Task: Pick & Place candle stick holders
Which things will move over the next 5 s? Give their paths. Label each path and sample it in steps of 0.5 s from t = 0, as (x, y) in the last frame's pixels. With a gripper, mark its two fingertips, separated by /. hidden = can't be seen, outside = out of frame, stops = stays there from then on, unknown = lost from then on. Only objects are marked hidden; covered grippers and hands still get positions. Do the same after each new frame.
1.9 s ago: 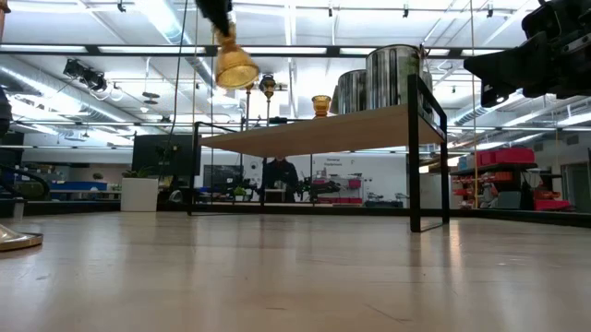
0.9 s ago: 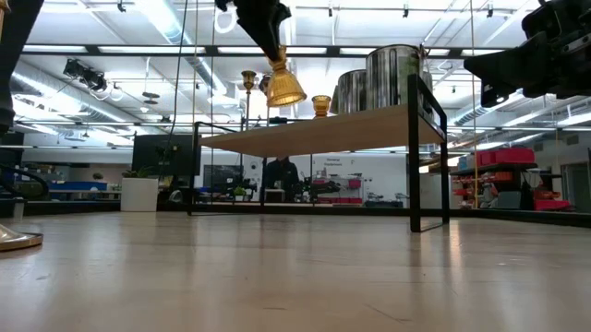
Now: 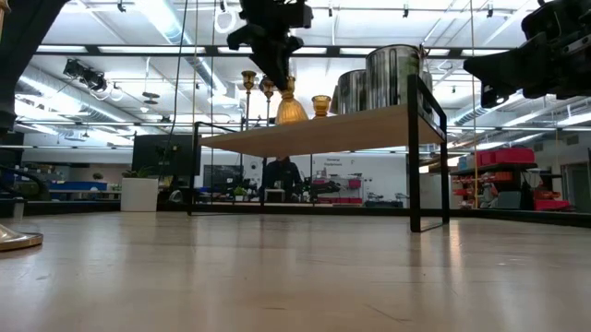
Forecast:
robot's left gripper: (286, 88)/(284, 88) (290, 92)/(288, 92) (289, 94)/(286, 94) (290, 94)/(286, 94) (298, 91)/(290, 91) (296, 61)/(289, 61) (277, 81)/(272, 79) (279, 98)/(279, 98) (290, 96)/(290, 96) (285, 101)/(285, 101) (283, 100)/(283, 100)

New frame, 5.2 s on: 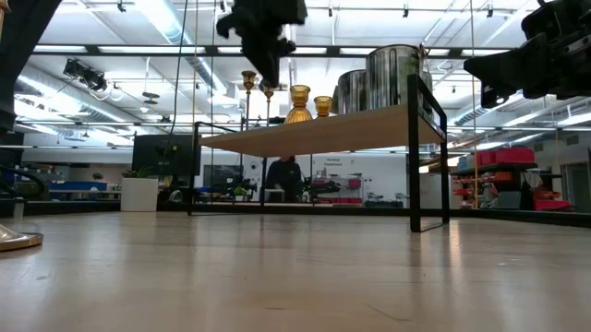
robot's left gripper: (274, 88)/(274, 88) (269, 60)/(269, 60) (254, 33)/(254, 33) (187, 45)/(187, 44) (140, 40)/(140, 40) (121, 19)/(121, 18) outside outside outside outside outside

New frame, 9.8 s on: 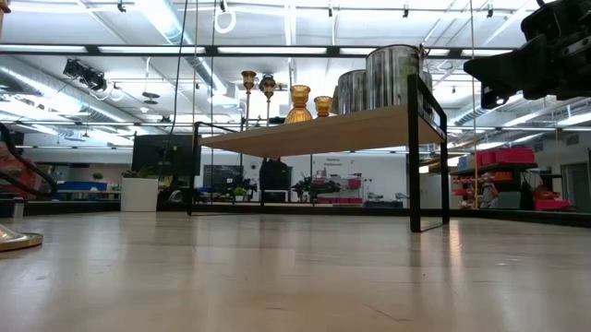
amber ribbed glass candle holder: hidden hidden (3, 111) (58, 119) (136, 98) (212, 79) (239, 83) (254, 91) (269, 99) (273, 102) (273, 103)
robot's left gripper: outside outside outside (85, 95)/(80, 92) (138, 77)/(136, 74) (210, 58)/(210, 56) (257, 63)/(258, 60) (266, 79)/(268, 76) (265, 83)/(267, 81) (264, 87)/(266, 85) (264, 88)/(267, 84)

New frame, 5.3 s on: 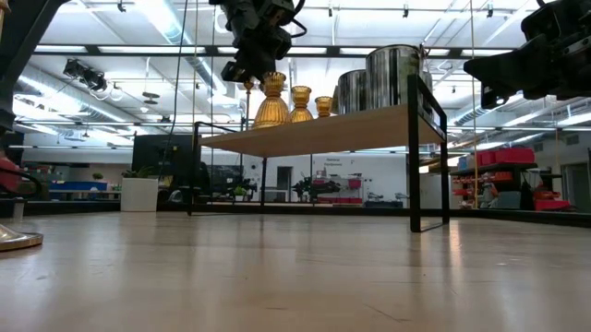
robot's left gripper: (269, 87)/(273, 83) (269, 89)/(278, 78) (269, 84)/(278, 72) (251, 67)/(259, 56) (238, 63)/(238, 61) (234, 89)/(235, 89) (251, 106)/(252, 104) (263, 108)/(263, 108) (264, 109)/(264, 109) (264, 110)/(264, 110) (259, 93)/(259, 93)

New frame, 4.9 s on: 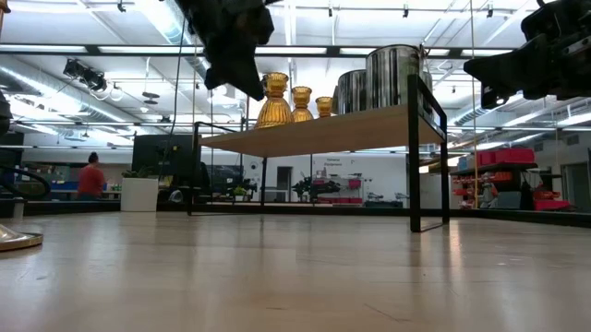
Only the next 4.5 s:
robot's left gripper: (261, 100)/(261, 99) (250, 86)/(250, 86) (200, 84)/(199, 84) (152, 90)/(148, 88) (101, 74)/(80, 65) (55, 67)/outside (21, 61)/outside (18, 101)/outside (51, 86)/outside (41, 68)/outside

